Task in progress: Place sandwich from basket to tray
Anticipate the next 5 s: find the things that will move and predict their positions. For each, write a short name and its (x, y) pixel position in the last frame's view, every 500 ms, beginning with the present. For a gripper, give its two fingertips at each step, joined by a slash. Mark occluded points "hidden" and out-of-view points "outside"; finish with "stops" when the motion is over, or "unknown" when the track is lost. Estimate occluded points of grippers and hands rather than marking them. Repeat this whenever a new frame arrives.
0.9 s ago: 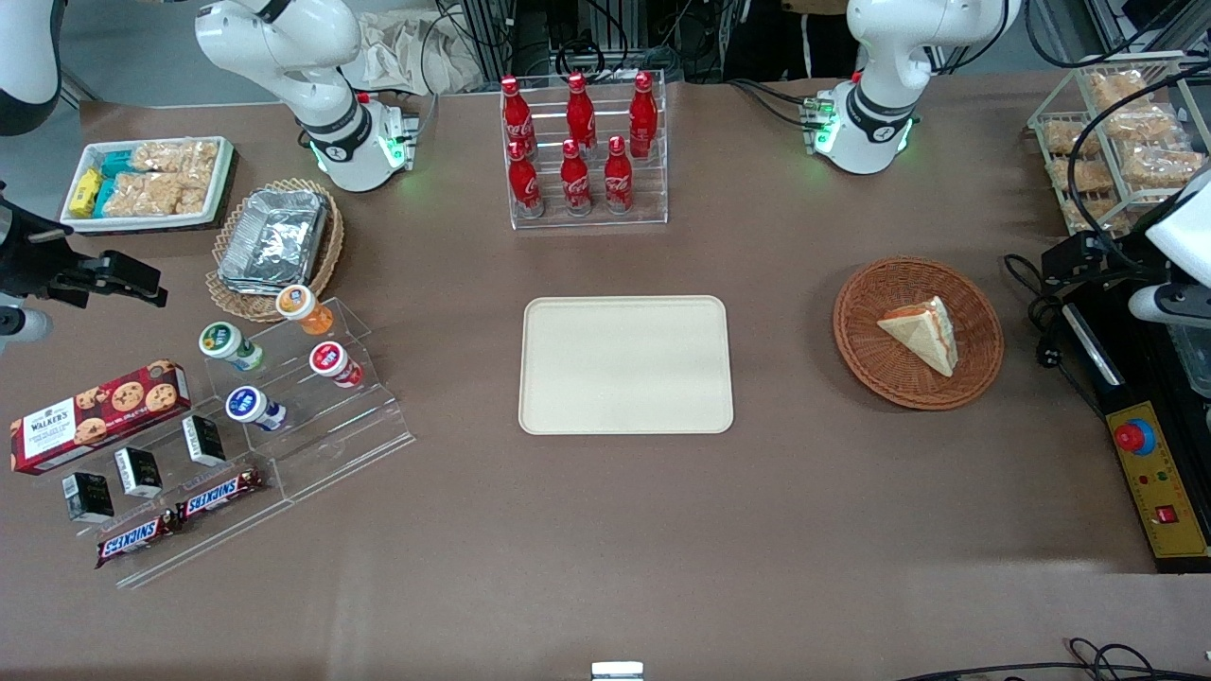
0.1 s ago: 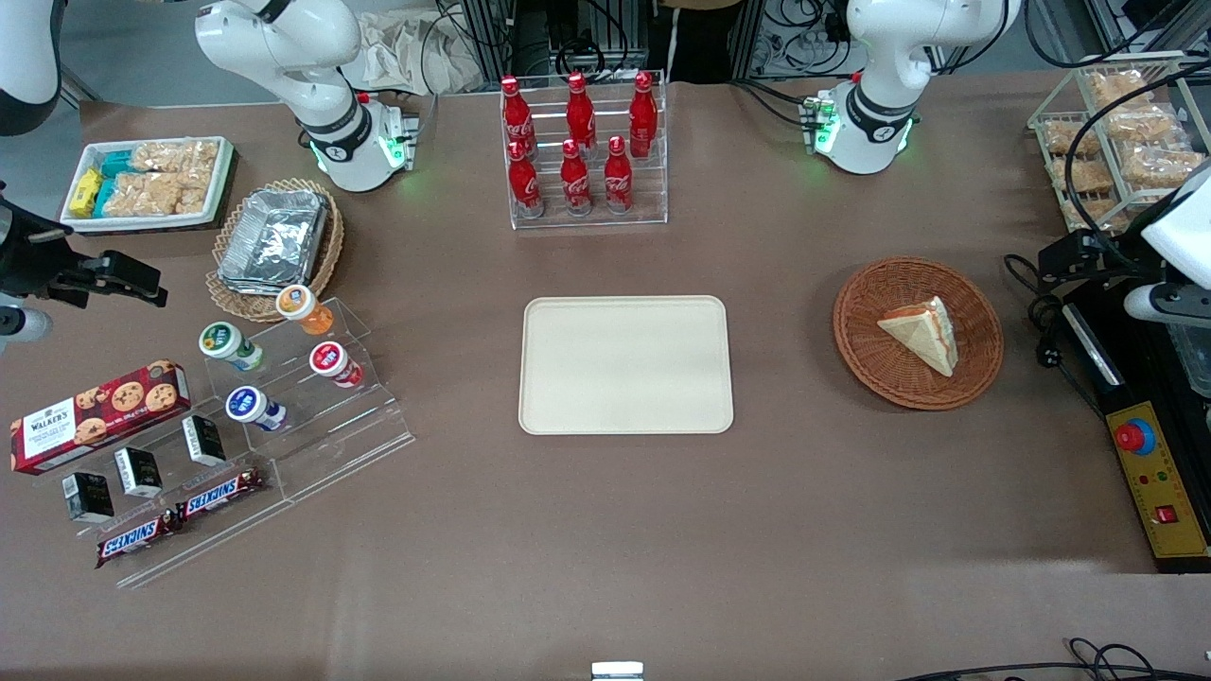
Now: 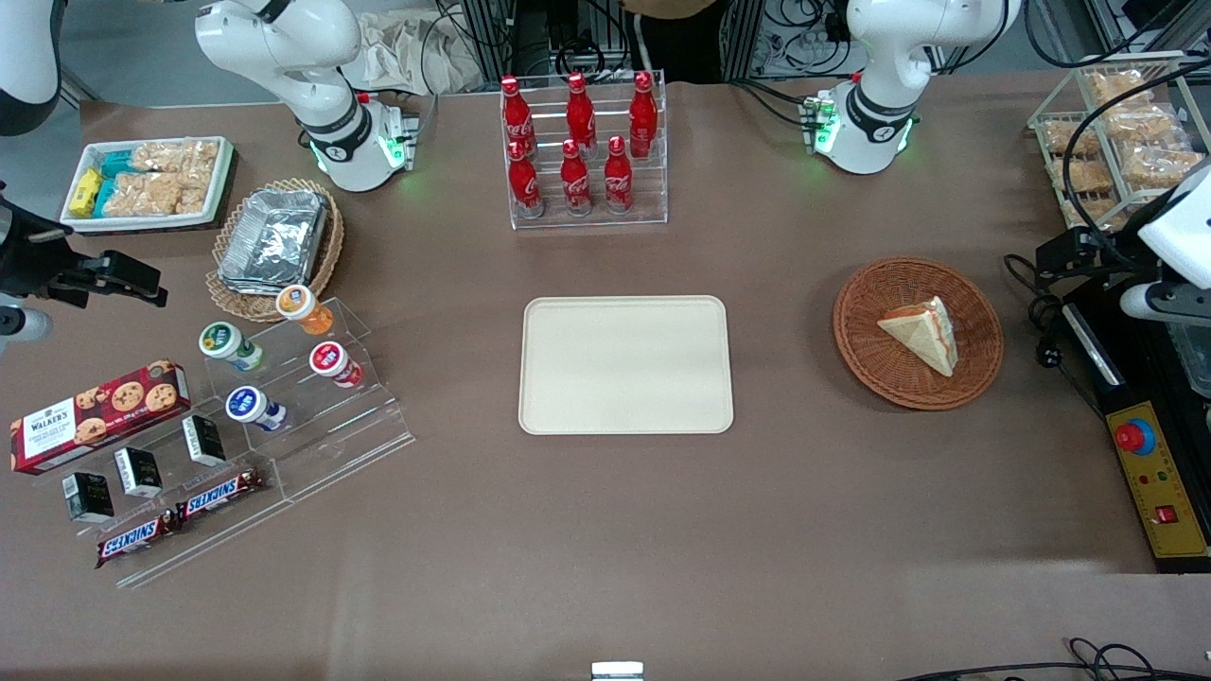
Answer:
gripper: (1039, 281)/(1120, 290) (1002, 263)/(1080, 267) (965, 266)/(1035, 260) (951, 268)/(1010, 254) (942, 280)/(994, 261) (943, 294)/(981, 269) (931, 313)/(961, 285) (918, 327)/(945, 298) (904, 332)/(925, 308) (910, 331)/(921, 319) (930, 318)/(945, 307)

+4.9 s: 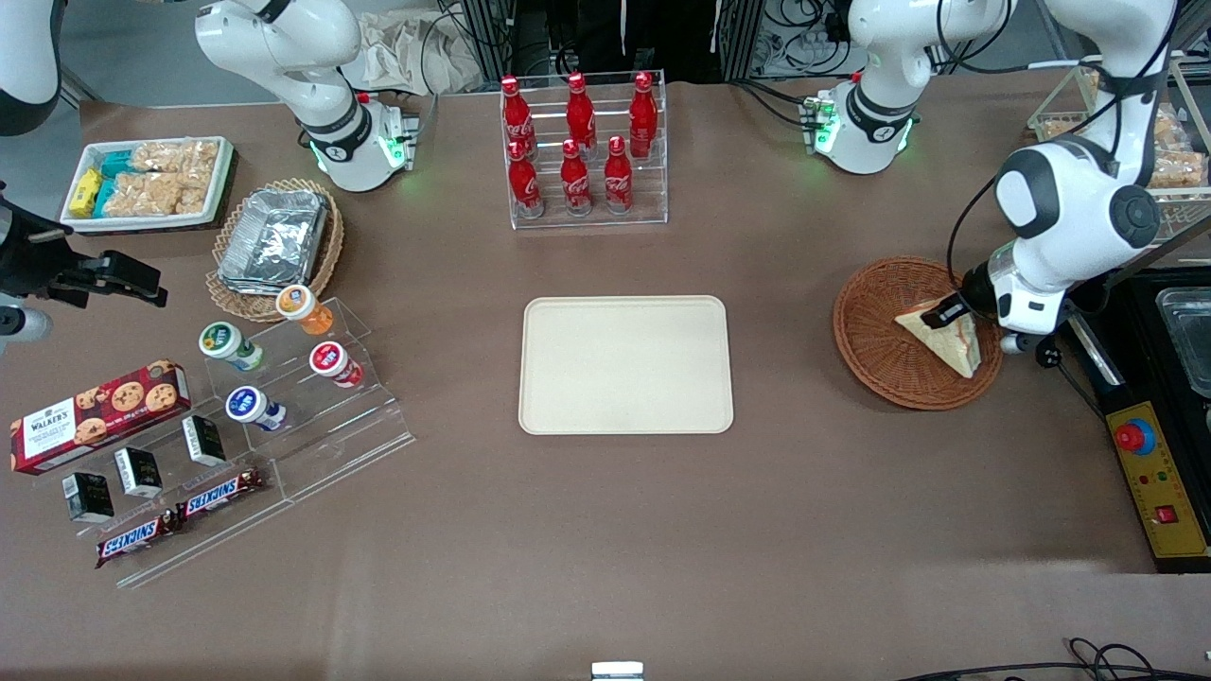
triangular sandwich: (944, 335) (949, 319) (955, 304) (871, 313) (780, 329) (733, 348) (719, 358) stops
gripper: (927, 321)/(940, 310) (963, 288)/(982, 278) (948, 269)/(973, 262) (848, 272)/(874, 269) (764, 290)/(788, 291) (720, 308)/(742, 309) (711, 323)/(732, 325) (703, 335)/(724, 337) (687, 341)/(733, 344) (694, 333)/(748, 333) (752, 327)/(812, 323)

